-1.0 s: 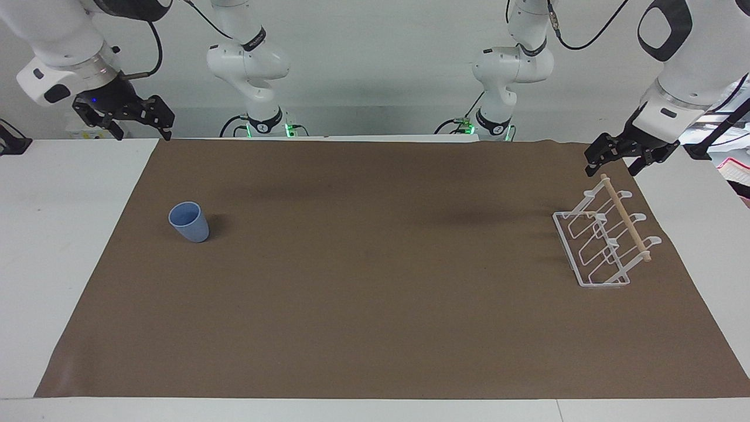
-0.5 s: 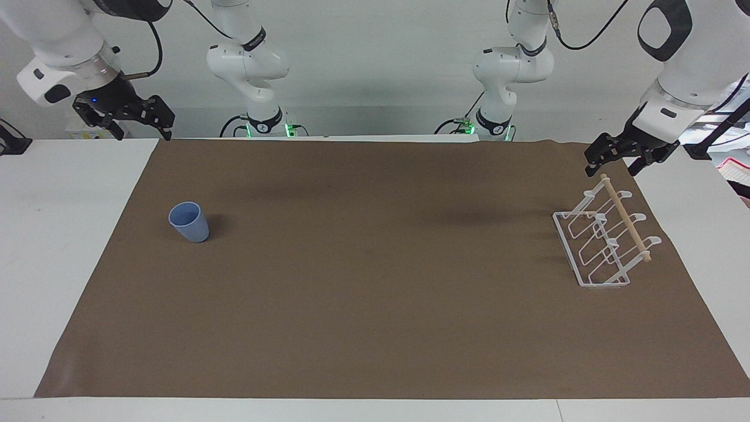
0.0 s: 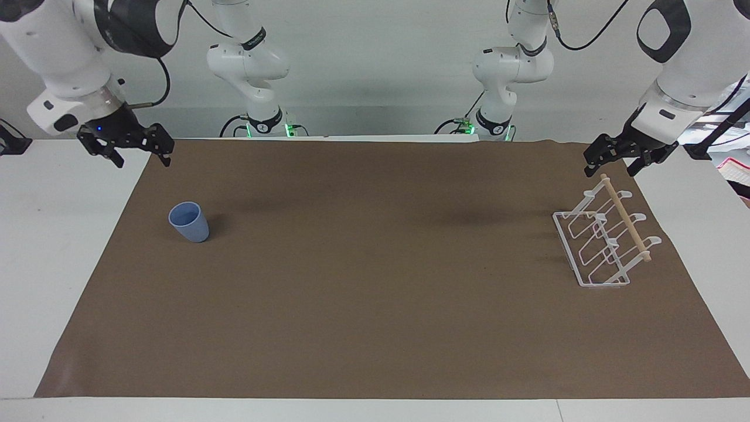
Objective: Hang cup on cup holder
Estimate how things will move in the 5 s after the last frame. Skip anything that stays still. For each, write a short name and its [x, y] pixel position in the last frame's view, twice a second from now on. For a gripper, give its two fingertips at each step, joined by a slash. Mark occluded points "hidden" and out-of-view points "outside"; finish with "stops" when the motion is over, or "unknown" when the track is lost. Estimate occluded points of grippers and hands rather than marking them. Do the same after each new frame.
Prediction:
blue cup: [190, 222] [190, 222] [190, 222] [192, 220] [199, 211] [281, 198] [387, 182] [423, 167] [423, 166] [433, 171] [494, 193]
robot's left gripper: [590, 173]/[630, 172] [590, 174]/[629, 172] [585, 172]/[622, 169] [585, 173]/[620, 167] [575, 182]/[593, 163] [521, 177]/[521, 149] [463, 178]/[459, 148] [442, 179]/[438, 149] [430, 190]/[427, 165] [436, 192]/[433, 167] [509, 209]/[503, 186]
robot's right gripper: [127, 175]/[169, 173] [146, 215]/[180, 209] [157, 226]/[186, 219] [170, 226]/[183, 223] [180, 216]/[182, 215] [277, 203]/[278, 202] [380, 185]/[380, 184] [411, 172]/[412, 171] [413, 171]/[414, 170] [414, 171]/[417, 169] [357, 195]/[379, 186]

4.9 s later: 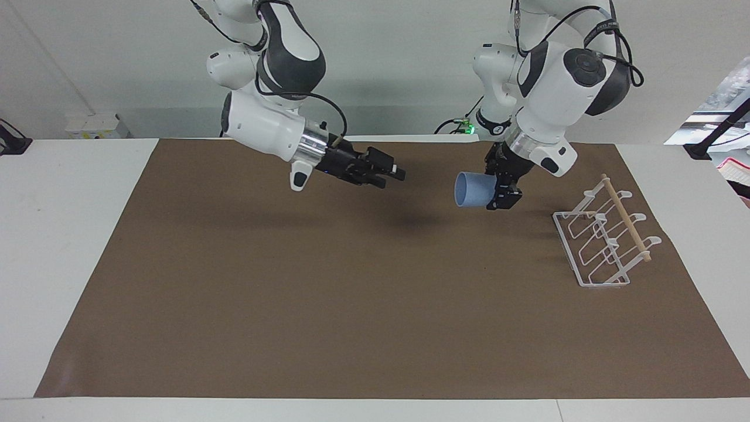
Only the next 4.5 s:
blue cup: [478, 190] [555, 204] [609, 219] [621, 224] [615, 241] [600, 247] stops
robot's left gripper: [492, 208]/[486, 184] [570, 214]/[565, 189] [626, 235]/[618, 208] [643, 240]/[633, 213] [632, 257]/[626, 230] [631, 263]/[625, 228] [630, 239]/[632, 202] [598, 229]/[617, 197] [593, 202]/[623, 182] [564, 180]/[601, 174]
robot's right gripper: [383, 185]/[401, 177] [229, 205]/[263, 205] [145, 145]/[187, 148] [140, 143]/[182, 146] [137, 143]/[179, 146] stops

